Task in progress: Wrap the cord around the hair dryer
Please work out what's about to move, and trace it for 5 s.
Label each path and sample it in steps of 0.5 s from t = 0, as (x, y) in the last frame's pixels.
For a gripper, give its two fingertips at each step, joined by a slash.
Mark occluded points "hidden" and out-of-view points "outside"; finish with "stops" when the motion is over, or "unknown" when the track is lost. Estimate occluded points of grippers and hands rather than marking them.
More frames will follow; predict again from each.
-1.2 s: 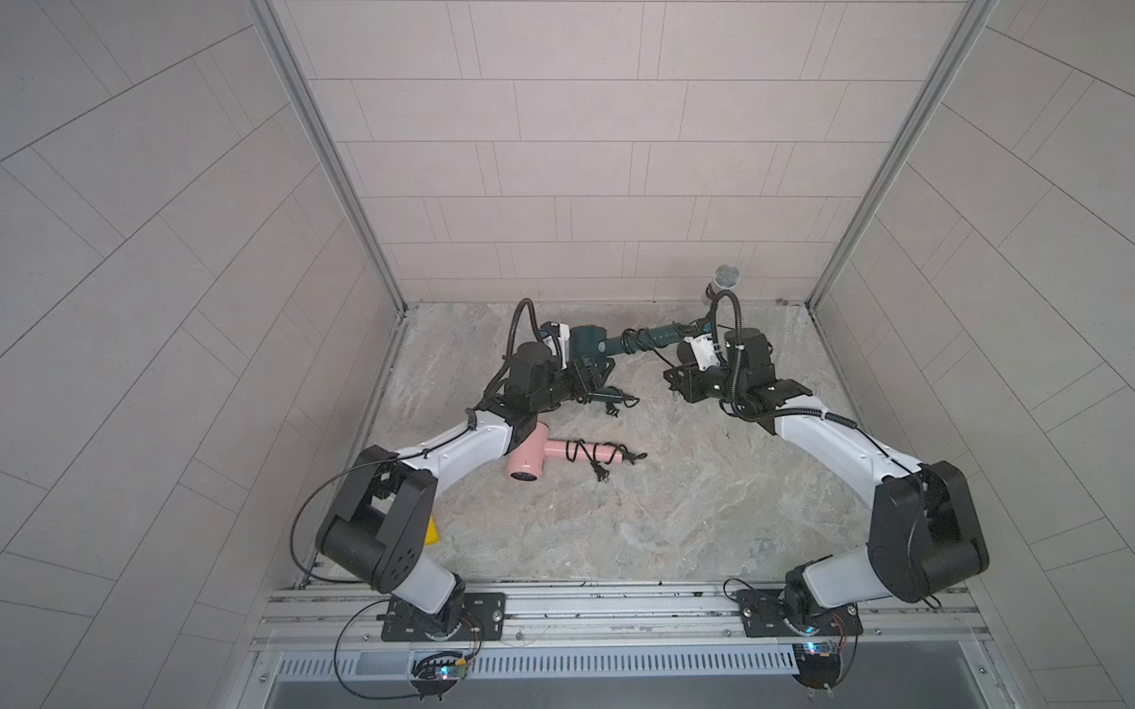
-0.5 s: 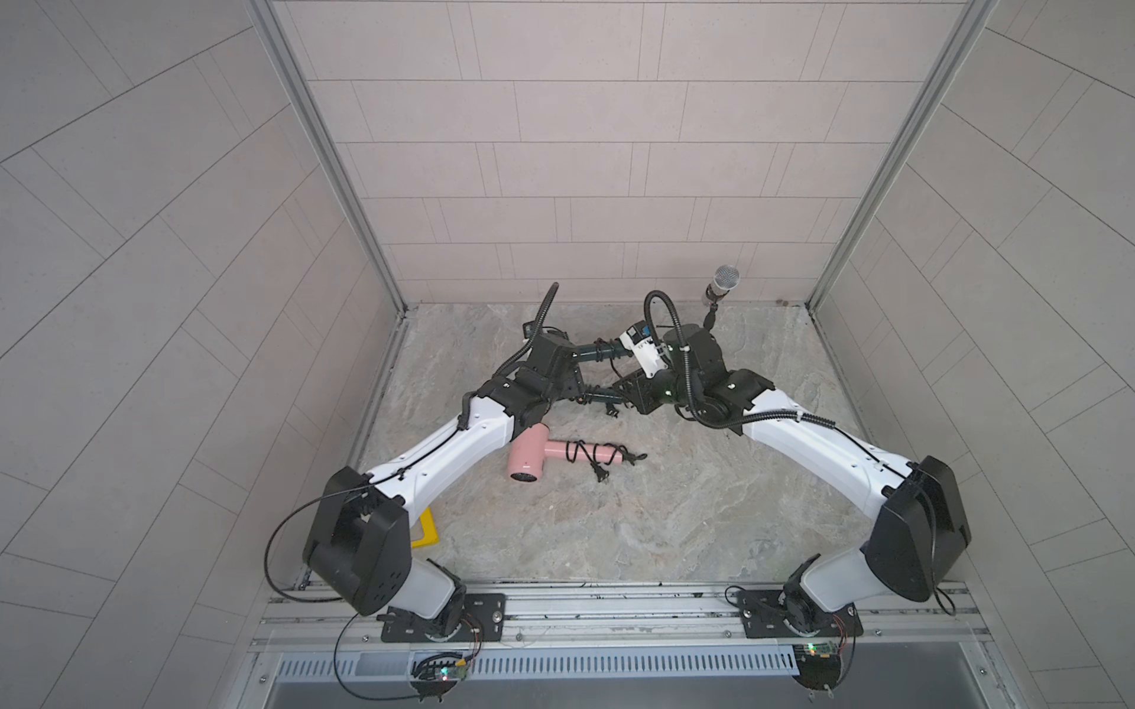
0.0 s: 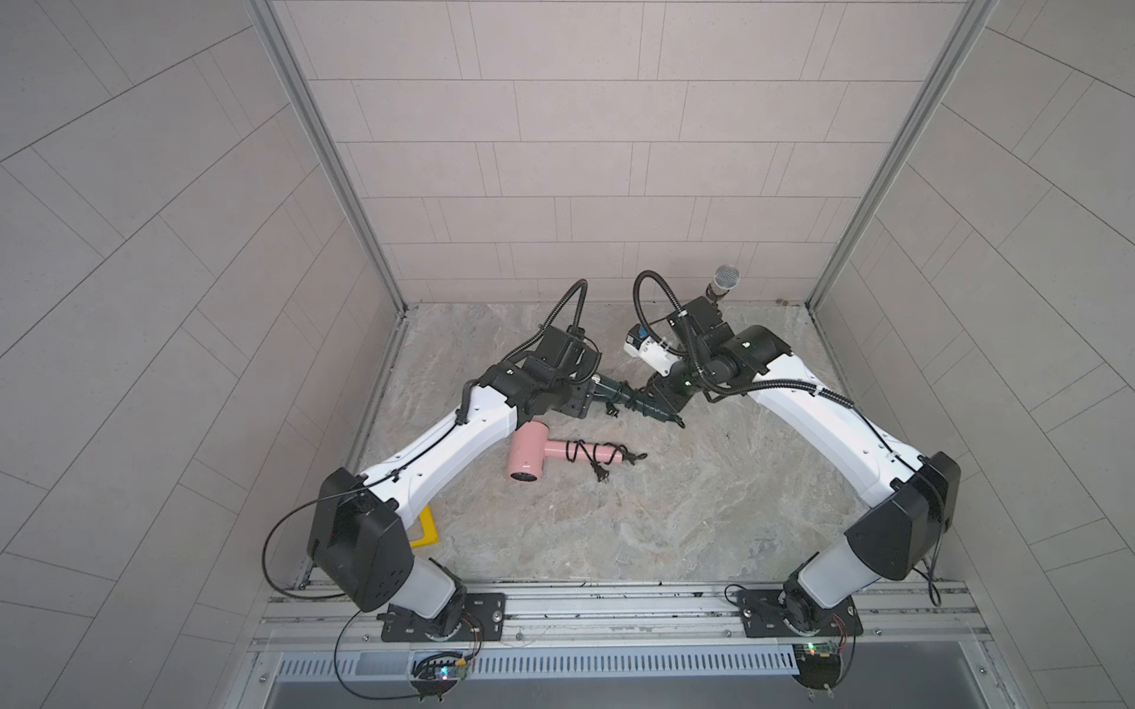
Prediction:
dark green hair dryer with cord: (614, 390) (627, 387) (641, 384) (647, 384) (641, 386) (635, 388) (625, 404) (624, 408) (637, 408) (668, 412) (693, 418)
left gripper: (584, 397)/(578, 370) (596, 398)/(592, 371) (608, 398)/(605, 372) (614, 398)/(611, 371) (610, 396)/(605, 368) (607, 393)/(599, 365) (608, 410)/(608, 381) (608, 416)/(613, 385) (614, 417)/(624, 387) (638, 421)/(650, 393) (632, 402)/(644, 383)
right gripper: (640, 393)/(645, 386) (650, 387)/(655, 380) (661, 381)/(665, 374) (666, 380)/(669, 373) (663, 387)/(667, 381) (660, 393)/(665, 388) (657, 424)/(663, 417) (655, 434)/(662, 426) (672, 431)/(677, 424) (699, 434)/(703, 425) (707, 456)/(708, 443)

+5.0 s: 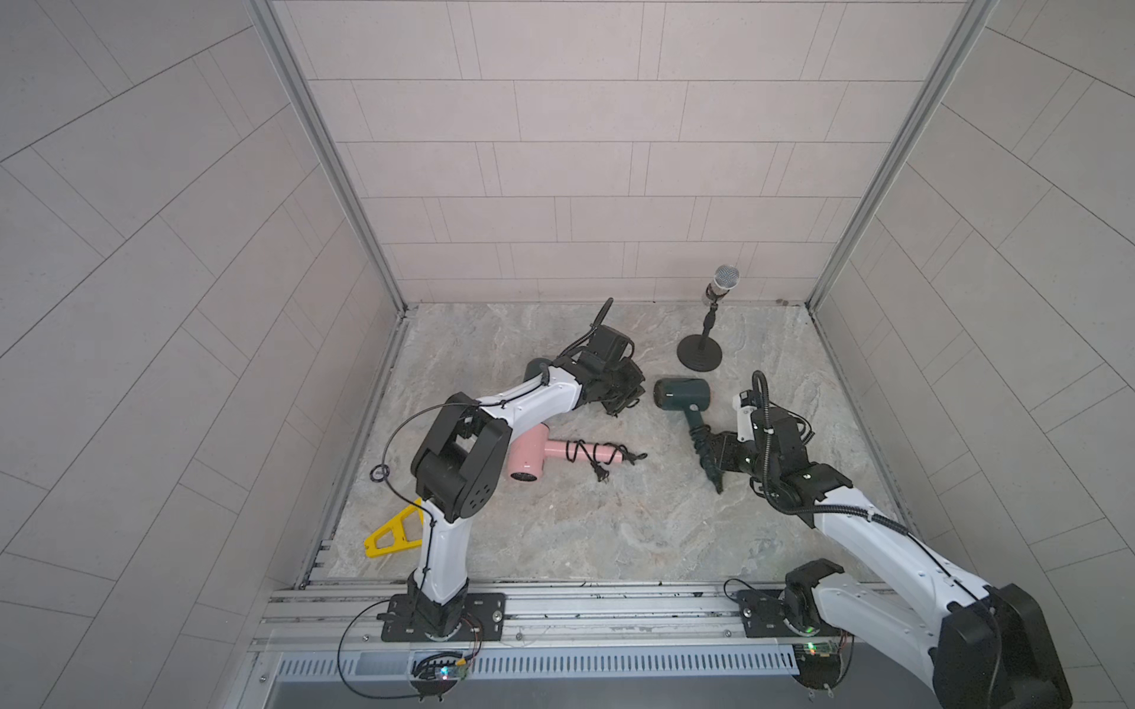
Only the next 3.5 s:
dark green hair dryer with cord: (692, 418) (707, 418) stops
left gripper: (631, 402)/(644, 383) (636, 395)/(649, 378) (629, 392)/(638, 374) (612, 393)/(614, 370) (448, 385)/(471, 382) (417, 409)/(442, 406) stops
right gripper: (706, 456)/(708, 443) (717, 456)/(720, 443) (725, 444)/(728, 431) (731, 424)/(732, 409) (736, 420)/(737, 400) (748, 426)/(756, 403) (745, 428)/(753, 405) (739, 424)/(748, 401)

